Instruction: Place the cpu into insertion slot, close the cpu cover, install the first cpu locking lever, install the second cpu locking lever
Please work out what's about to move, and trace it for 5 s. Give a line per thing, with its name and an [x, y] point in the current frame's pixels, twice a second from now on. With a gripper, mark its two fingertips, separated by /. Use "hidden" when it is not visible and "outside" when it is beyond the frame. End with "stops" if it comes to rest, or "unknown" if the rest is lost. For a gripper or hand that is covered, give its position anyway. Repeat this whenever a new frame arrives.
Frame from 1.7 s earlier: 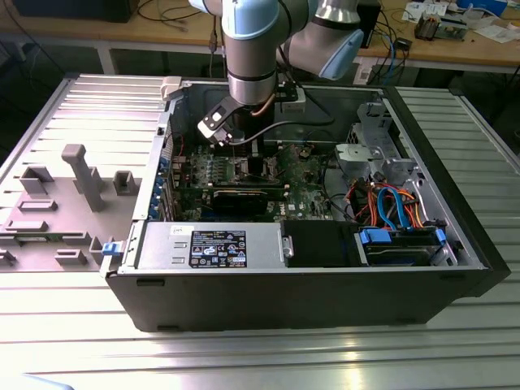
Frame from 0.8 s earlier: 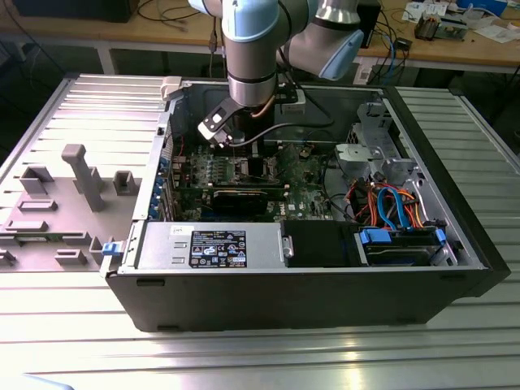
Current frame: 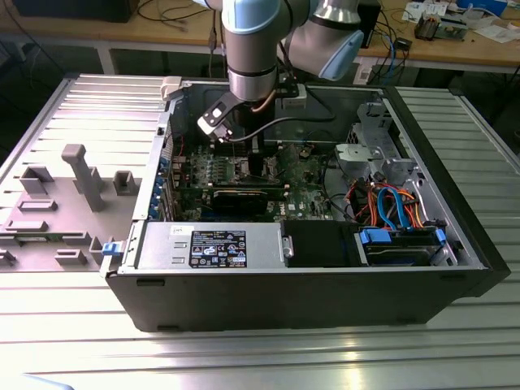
gripper: [255, 177]/[254, 159] [256, 172]/[255, 154] [256, 168]/[255, 157] [255, 163]/[255, 162] stops

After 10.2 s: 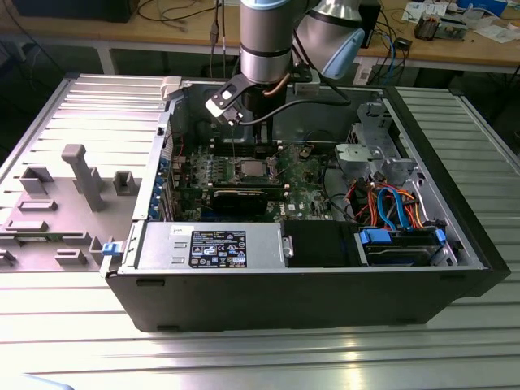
gripper: [260, 158]/[260, 158] [260, 157]/[260, 157] [261, 155]/[261, 155] [261, 152]/[261, 152] [261, 150]/[261, 150] stops

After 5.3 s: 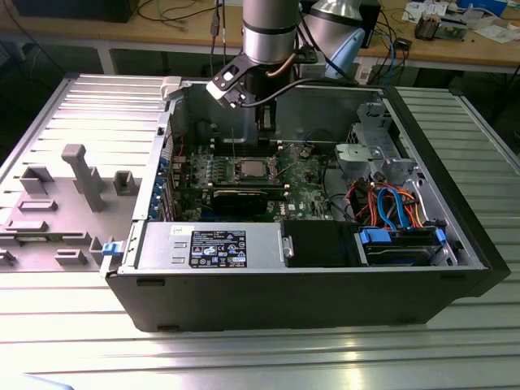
gripper: [263, 146]/[263, 146] [263, 144]/[263, 144] [263, 144]/[263, 144] [263, 144]/[263, 143] [264, 142]/[264, 141] [266, 141]/[266, 141] [269, 141]/[269, 141] [270, 141]/[270, 141] stops

